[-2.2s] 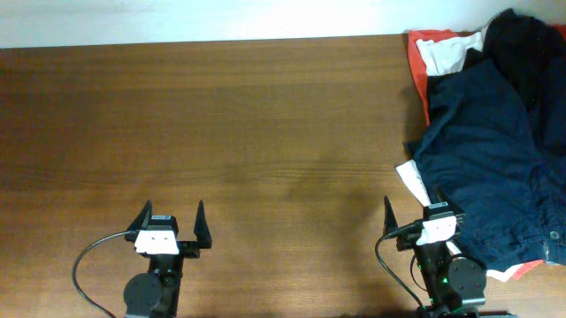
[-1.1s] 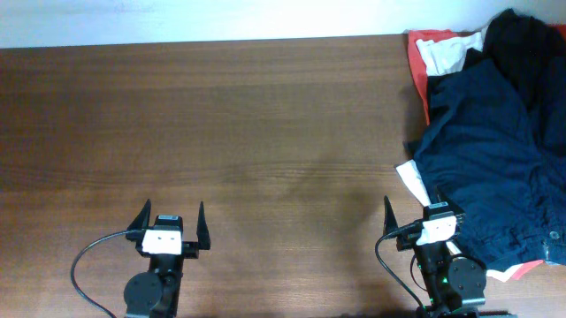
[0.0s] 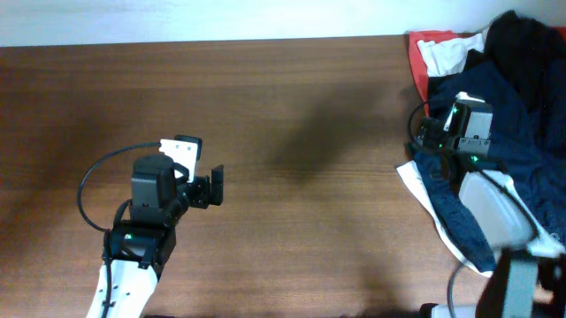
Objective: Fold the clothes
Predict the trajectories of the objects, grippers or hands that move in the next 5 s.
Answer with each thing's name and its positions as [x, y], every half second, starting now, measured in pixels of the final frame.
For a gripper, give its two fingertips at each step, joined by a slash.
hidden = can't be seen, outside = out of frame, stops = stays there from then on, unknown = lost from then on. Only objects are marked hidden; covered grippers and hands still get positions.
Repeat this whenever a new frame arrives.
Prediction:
navy blue shorts: [497, 168] [439, 159] [410, 159] [357, 156] [295, 152] [268, 148] [252, 145] [230, 143] [235, 142] [246, 141] [253, 149]
robot's left gripper: [176, 161]/[221, 168] [175, 157]/[221, 164] [246, 185]/[282, 190] [359, 243]/[360, 243] [160, 195]/[182, 168] [223, 248]/[251, 219] [143, 180]/[157, 164] [193, 245]/[206, 222] [178, 250]/[187, 233] [202, 229]/[202, 229] [192, 201]/[192, 201]
robot's right gripper: [426, 121]/[465, 130] [354, 105]/[354, 105] [404, 169]/[445, 184] [430, 180]/[469, 203] [433, 180]/[472, 203] [431, 180]/[471, 203] [414, 183]/[453, 203] [336, 193]/[369, 216] [341, 191]/[360, 209] [420, 188]/[421, 189] [380, 89]/[380, 89]

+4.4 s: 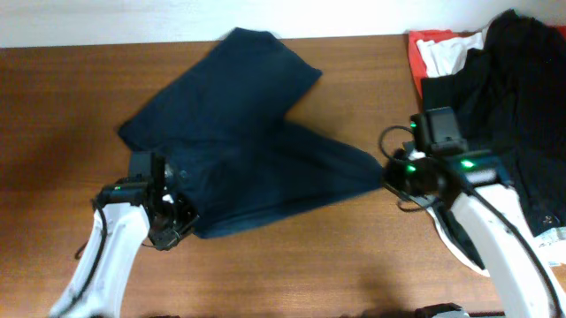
navy blue shorts: [244, 140] [252, 148] [260, 156] [262, 158] [258, 159] [243, 175] [251, 183] [273, 187] [276, 216] [315, 223] [283, 208]
robot's left gripper: [193, 230]/[193, 230] [197, 207]/[197, 207] [160, 175]/[169, 152] [150, 206]/[180, 177] [180, 198]/[180, 198] [182, 156]/[182, 156] [237, 152]/[237, 152] [270, 119]/[295, 115] [239, 150]/[263, 145] [262, 171]/[293, 165] [248, 173]/[249, 173]
robot's right gripper: [391, 179]/[391, 179] [410, 100]/[410, 100] [328, 78]/[351, 79] [339, 138]/[378, 142] [322, 140]/[326, 140] [213, 218]/[218, 216] [324, 194]/[332, 193] [381, 161]/[396, 162] [294, 221]/[310, 219] [357, 165]/[384, 164] [360, 164]/[388, 163]

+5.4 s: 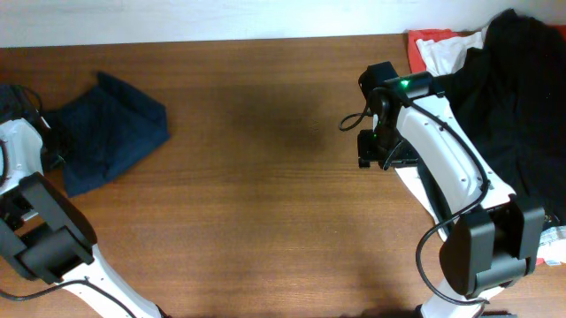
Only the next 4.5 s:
navy blue shorts: [104, 134] [96, 138] [88, 148] [74, 155] stops
robot's left gripper: [65, 154]/[70, 150] [153, 83]/[198, 77] [151, 129]/[188, 122] [179, 142]/[222, 141] [155, 208]/[205, 208] [148, 253]/[198, 253] [148, 254]/[198, 253] [148, 253]/[198, 253] [152, 201]/[200, 202] [152, 201]/[200, 202]
robot's right gripper: [367, 164]/[395, 164] [370, 154]/[407, 162] [372, 159]/[408, 166] [371, 168]/[412, 175] [388, 211]/[432, 210] [396, 200]/[443, 196] [388, 196]/[435, 188] stops

